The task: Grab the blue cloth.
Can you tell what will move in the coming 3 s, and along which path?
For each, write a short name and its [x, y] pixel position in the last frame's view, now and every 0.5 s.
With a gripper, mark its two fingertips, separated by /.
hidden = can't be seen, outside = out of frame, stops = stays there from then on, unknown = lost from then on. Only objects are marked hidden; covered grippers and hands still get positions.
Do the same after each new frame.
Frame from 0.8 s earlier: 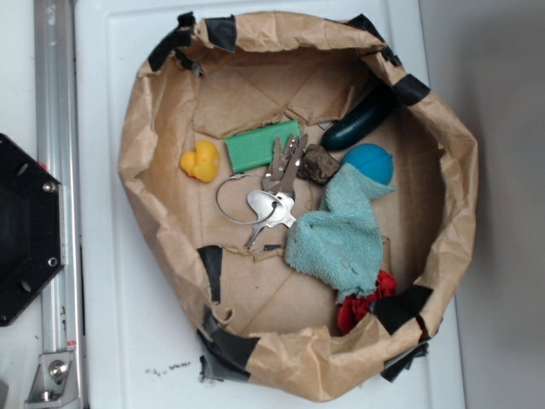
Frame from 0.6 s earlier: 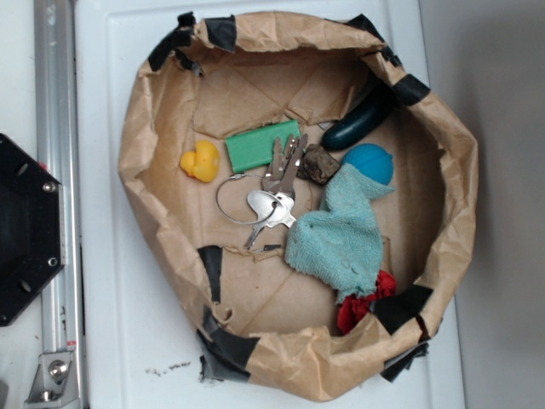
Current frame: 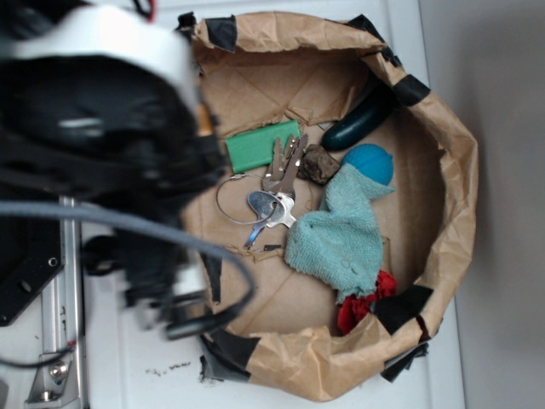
light blue cloth: [340, 233] [340, 233] [340, 233] [345, 233] [352, 228] [328, 184] [305, 141]
blue ball: [367, 167] [367, 167] [367, 167] [373, 164] [379, 163] stops
robot's right gripper: [149, 152]/[171, 266] [257, 173]/[299, 252] [302, 196]/[326, 273] [331, 192]/[349, 266] [343, 202]/[357, 254] [339, 202]/[343, 232] [273, 107]/[275, 140]

